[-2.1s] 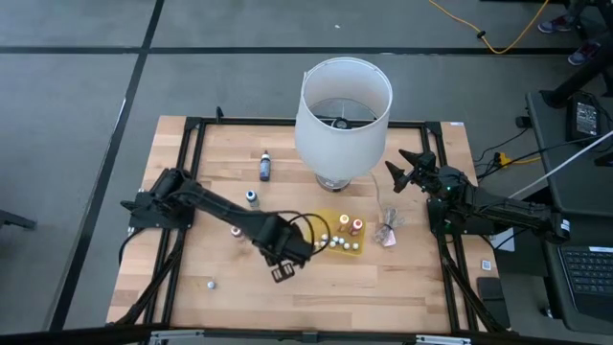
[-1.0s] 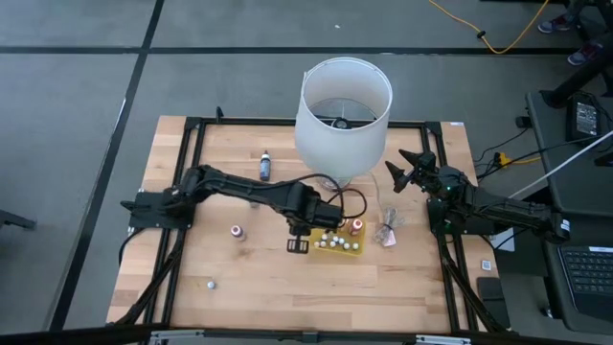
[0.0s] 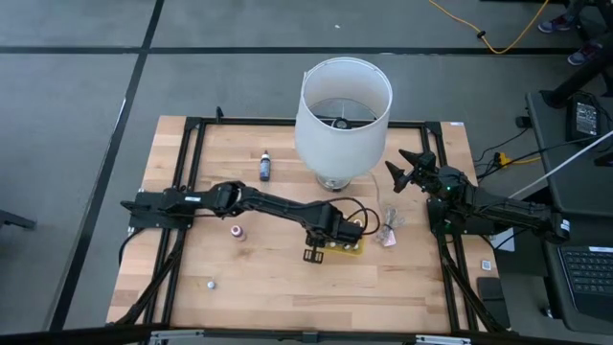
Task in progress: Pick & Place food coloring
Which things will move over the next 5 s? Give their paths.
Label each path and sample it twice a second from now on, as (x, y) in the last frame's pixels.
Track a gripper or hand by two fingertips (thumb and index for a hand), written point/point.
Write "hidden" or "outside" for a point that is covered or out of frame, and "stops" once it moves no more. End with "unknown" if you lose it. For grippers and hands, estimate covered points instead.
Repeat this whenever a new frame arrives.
robot's left gripper: (317, 232)/(316, 236) (317, 234)/(315, 239) (321, 223)/(319, 236) (306, 222)/(310, 244) (276, 252)/(290, 269) (240, 266)/(258, 278) (219, 272)/(236, 283) (204, 281)/(222, 290) (207, 281)/(220, 289) (210, 284)/(217, 287) (211, 285)/(215, 287)

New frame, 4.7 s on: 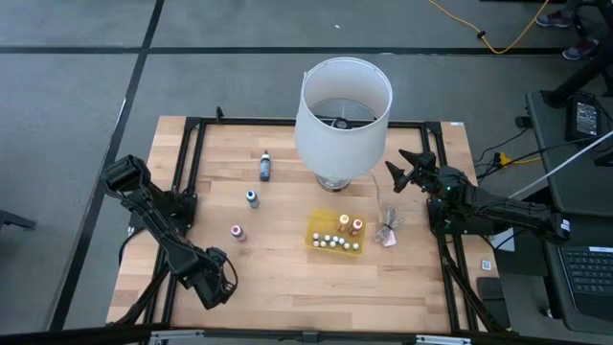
robot's left gripper: (209, 285)/(214, 288) (217, 282)/(220, 285) (231, 261)/(232, 265) (265, 246)/(266, 250) (299, 231)/(299, 235) (308, 223)/(308, 227) (309, 224)/(309, 228) (313, 227)/(313, 231) (312, 228)/(312, 232) (312, 230)/(312, 235) (312, 225)/(311, 236)

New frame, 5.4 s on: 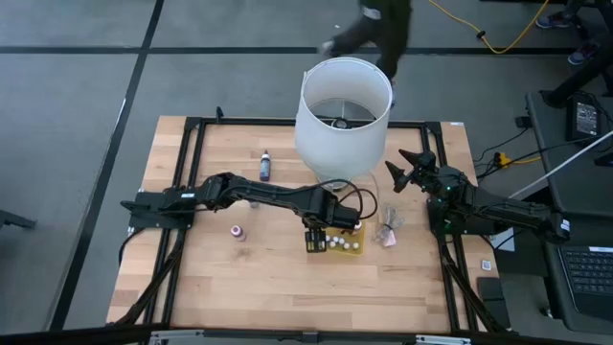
robot's left gripper: (314, 215)/(315, 231) (298, 213)/(303, 230) (266, 183)/(277, 197) (251, 157)/(264, 166) (250, 142)/(265, 146) (253, 144)/(268, 147) (255, 152)/(270, 153) (259, 156)/(273, 157) (258, 155)/(273, 157) (260, 158)/(274, 159) (263, 158)/(270, 159)

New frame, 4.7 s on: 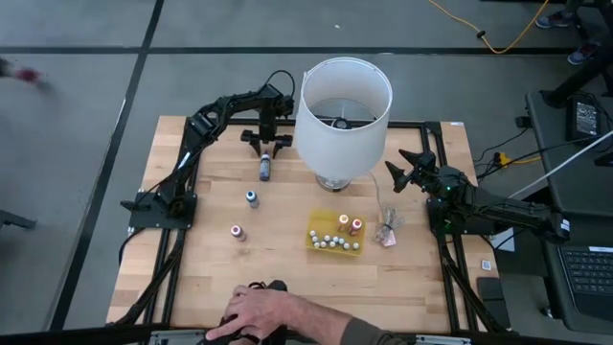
dark food coloring bottle: (264, 167) (263, 168) (261, 169) (259, 168) (258, 156) (251, 144) (247, 149) (261, 190) hidden hidden hidden
human hand: (233, 343)/(206, 336) (232, 343)/(205, 335) (230, 343)/(204, 335) (227, 343)/(201, 337) (220, 343)/(194, 343) outside outside outside outside outside outside
robot's left gripper: (260, 158)/(273, 159) (263, 158)/(268, 159) (263, 158)/(266, 159) (262, 158)/(264, 158) (262, 144)/(264, 144) (256, 126)/(258, 127) (252, 127)/(254, 128) (274, 169)/(275, 171) (317, 217)/(318, 220) (342, 221)/(343, 224) (346, 215)/(347, 218)

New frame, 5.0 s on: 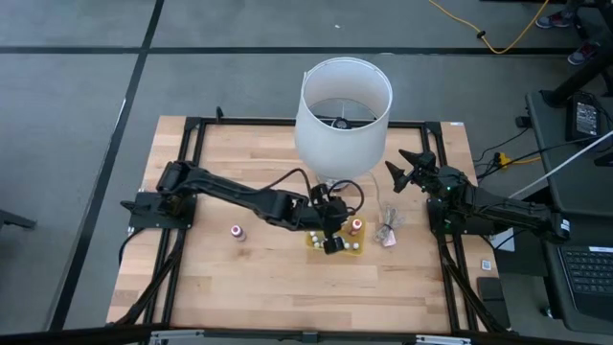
robot's left gripper: (346, 215)/(347, 218) (344, 213)/(344, 215) (344, 214)/(345, 217) (345, 218)/(347, 224) (333, 201)/(337, 212) (294, 183)/(304, 198) (260, 184)/(273, 194) (245, 186)/(257, 194) (247, 191)/(258, 200) (250, 194)/(256, 200) (255, 195)/(260, 201)

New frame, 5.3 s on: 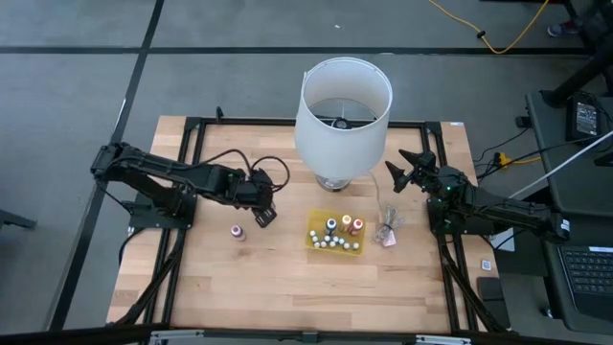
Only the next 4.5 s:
robot's left gripper: (264, 195)/(269, 201) (299, 199)/(303, 206) (314, 207)/(318, 215) (324, 209)/(327, 216) (321, 210)/(324, 217) (323, 209)/(327, 218) (313, 204)/(321, 217) (279, 209)/(290, 223) (251, 215)/(261, 229) (236, 224)/(245, 238)

